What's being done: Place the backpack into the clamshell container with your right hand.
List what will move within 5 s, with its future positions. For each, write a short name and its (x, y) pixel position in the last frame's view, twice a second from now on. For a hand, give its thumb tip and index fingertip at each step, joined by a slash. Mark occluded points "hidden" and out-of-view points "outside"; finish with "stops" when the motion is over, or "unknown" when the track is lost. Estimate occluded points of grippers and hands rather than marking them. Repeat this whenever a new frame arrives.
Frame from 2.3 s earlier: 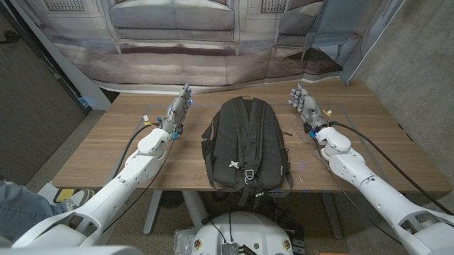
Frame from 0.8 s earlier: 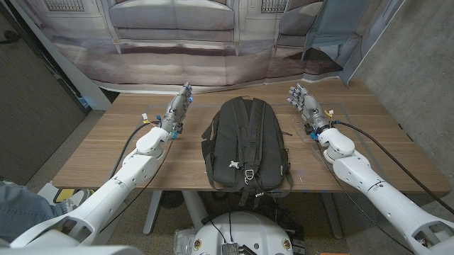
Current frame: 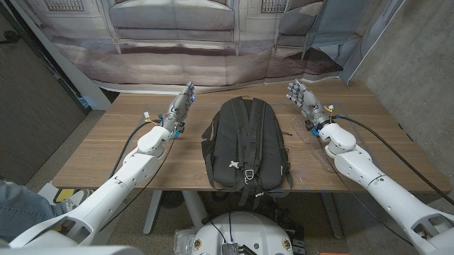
right robot hand: (301, 85)/(296, 79) (298, 83)/(293, 78) (295, 81)/(289, 76) (293, 80)/(287, 75) (291, 79)/(284, 74) (287, 79)/(281, 74) (282, 78)/(277, 73) (279, 78)/(274, 73) (275, 77)/(270, 73) (272, 77)/(267, 73) (269, 77)/(265, 73)

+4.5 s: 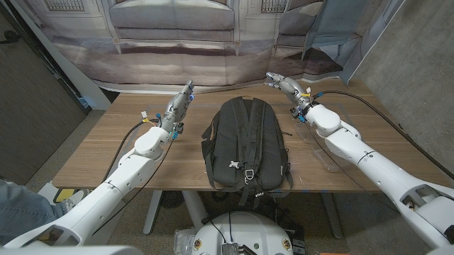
right robot hand: (272, 77)/(267, 73) (269, 77)/(265, 73) (267, 77)/(263, 74) (263, 77)/(260, 74) (259, 77)/(258, 73) (255, 77)/(256, 73) (252, 77)/(254, 73) (249, 78)/(253, 72) (246, 79)/(251, 73) (243, 80)/(249, 74) (243, 82)/(247, 74)

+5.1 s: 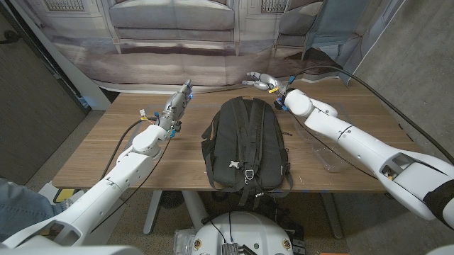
right robot hand: (243, 82)/(247, 74) (241, 84)/(245, 74) (240, 86)/(245, 76) (240, 89)/(245, 77) (241, 92)/(245, 80) (242, 94)/(245, 81) (242, 97)/(246, 83) (243, 98)/(247, 83) (243, 100)/(249, 85) (244, 102)/(250, 87) (245, 104)/(250, 89)

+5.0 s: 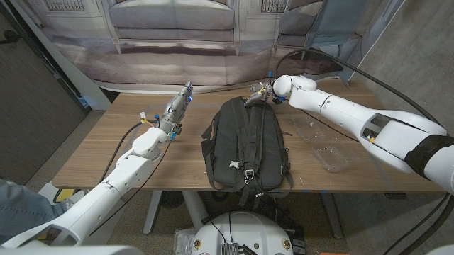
robot's right hand: (248, 98) (249, 100) (252, 105) (253, 108) (254, 110) (255, 111) (256, 110) (256, 109) (253, 108) (252, 106) (252, 103)

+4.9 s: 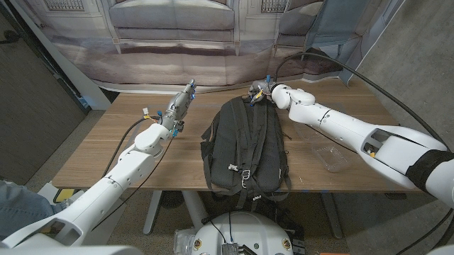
black backpack: (245, 146) (245, 145) (246, 144) (247, 142) (247, 140) (248, 138) (249, 135) (251, 132) (254, 127) (257, 122) (261, 117)
left robot hand: (191, 86)/(193, 79) (192, 85)/(194, 79) (192, 84)/(194, 78) (193, 83)/(195, 76) (193, 81)/(196, 75) (193, 81)/(196, 74) (193, 80)/(196, 74) (194, 79)/(197, 73) (196, 78)/(199, 72) stops
right robot hand: (251, 104)/(250, 95) (250, 102)/(249, 93) (250, 98)/(249, 89) (250, 94)/(249, 85) (251, 89)/(250, 80) (251, 84)/(251, 75) (253, 79)/(252, 70) (255, 74)/(255, 65) (258, 68)/(259, 58) (261, 62)/(262, 52) (266, 56)/(268, 44)

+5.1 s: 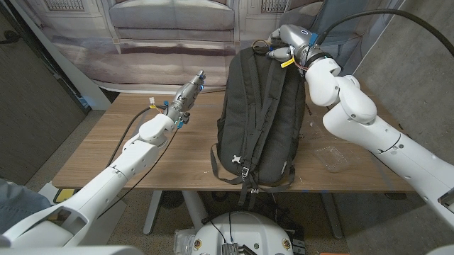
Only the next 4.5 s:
black backpack: (262, 115) (270, 108) (278, 101) (286, 95) (294, 86) (302, 79) (309, 73) (317, 68) (332, 66) (347, 66)
clear plastic clamshell container: (321, 144) (321, 144) (322, 144) (325, 145) (327, 145) (328, 145) (330, 146) (333, 146) (335, 147) hidden
left robot hand: (199, 77)/(202, 71) (199, 76)/(203, 70) (200, 75)/(204, 69) (201, 75)/(205, 69) (203, 75)/(206, 69) (204, 74)/(208, 68) (205, 74)/(208, 68) (205, 73)/(209, 67) (208, 72)/(212, 67) (211, 72)/(215, 65)
right robot hand: (267, 55)/(269, 43) (275, 46)/(277, 33) (283, 39)/(286, 24) (290, 32)/(293, 17) (297, 23)/(302, 8) (309, 12)/(314, 0) outside outside outside outside

